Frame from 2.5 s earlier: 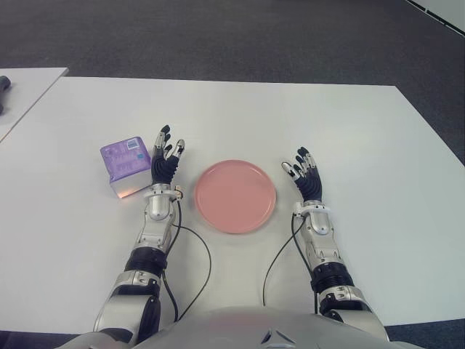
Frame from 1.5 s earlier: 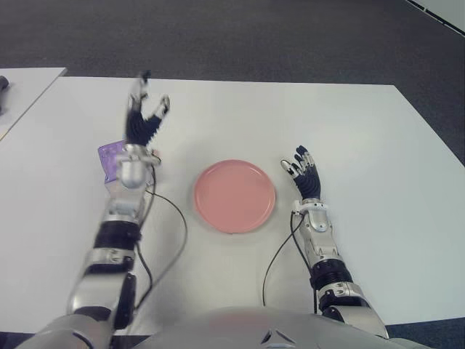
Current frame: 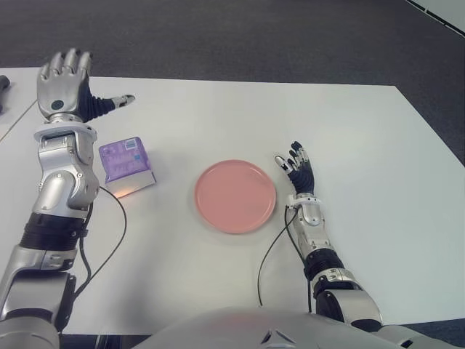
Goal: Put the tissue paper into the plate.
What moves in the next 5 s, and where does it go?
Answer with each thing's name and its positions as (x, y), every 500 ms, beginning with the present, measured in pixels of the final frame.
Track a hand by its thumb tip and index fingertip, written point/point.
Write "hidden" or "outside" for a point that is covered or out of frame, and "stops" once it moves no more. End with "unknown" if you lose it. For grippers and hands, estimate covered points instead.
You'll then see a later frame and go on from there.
left robot hand: (133, 98)/(89, 54) (136, 124)/(103, 85) (139, 150)/(117, 116) (142, 175)/(131, 148) (144, 176)/(136, 145) (146, 176)/(141, 143) (148, 174)/(144, 140) (149, 172)/(145, 136) (150, 174)/(145, 140) (148, 177)/(141, 145) (147, 181)/(140, 149)

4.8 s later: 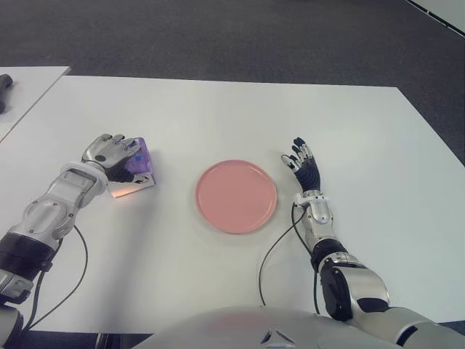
purple tissue pack: (129, 167) (128, 168) (128, 166) (128, 161) (128, 157) (129, 156) (129, 157) (129, 158) (130, 159) (132, 161) (134, 164)
left robot hand: (147, 180)/(139, 148) (147, 182)/(140, 151) (143, 180)/(137, 148) (144, 177)/(137, 144) (145, 173)/(138, 140) (146, 172)/(139, 138) (147, 172)/(141, 140) (148, 173)/(143, 142) (150, 173)/(145, 143) (154, 174)/(148, 145) (158, 174)/(151, 146)

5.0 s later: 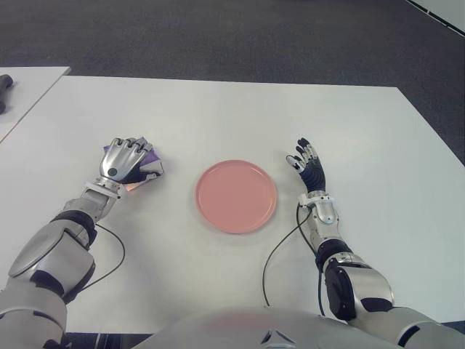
purple tissue pack: (134, 164) (135, 163) (136, 143) (139, 92) (167, 93) (204, 115) (227, 150) (233, 175) (230, 181) (233, 182) (237, 183)
left robot hand: (158, 174)/(151, 146) (160, 173)/(153, 145) (162, 153)/(152, 124) (167, 106)/(148, 68) (194, 109)/(177, 65) (228, 135)/(221, 90) (246, 172)/(248, 135) (249, 197)/(257, 164) (244, 202)/(255, 172) (247, 203)/(258, 172) (252, 204)/(264, 169)

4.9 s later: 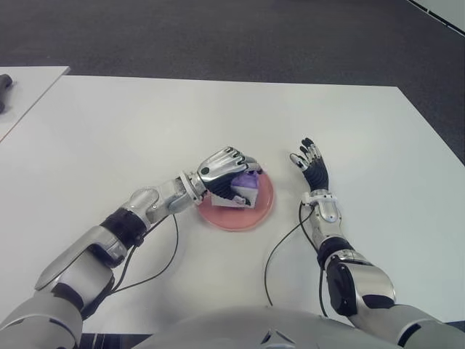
left robot hand: (250, 203)/(262, 171) (260, 207)/(275, 161) (258, 201)/(267, 164) (257, 189)/(263, 154) (222, 133)/(218, 105) (179, 79)/(164, 59) (149, 82)/(132, 70) (150, 96)/(133, 87) (174, 118)/(158, 108) (182, 135)/(166, 124) (188, 143)/(174, 132)

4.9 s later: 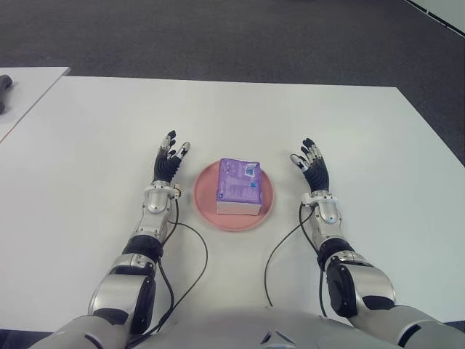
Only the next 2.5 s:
left robot hand: (188, 143)/(174, 132) (189, 143)/(174, 133) (189, 143)/(174, 134) (190, 151)/(175, 140) (194, 156)/(177, 143) (195, 161)/(179, 146)

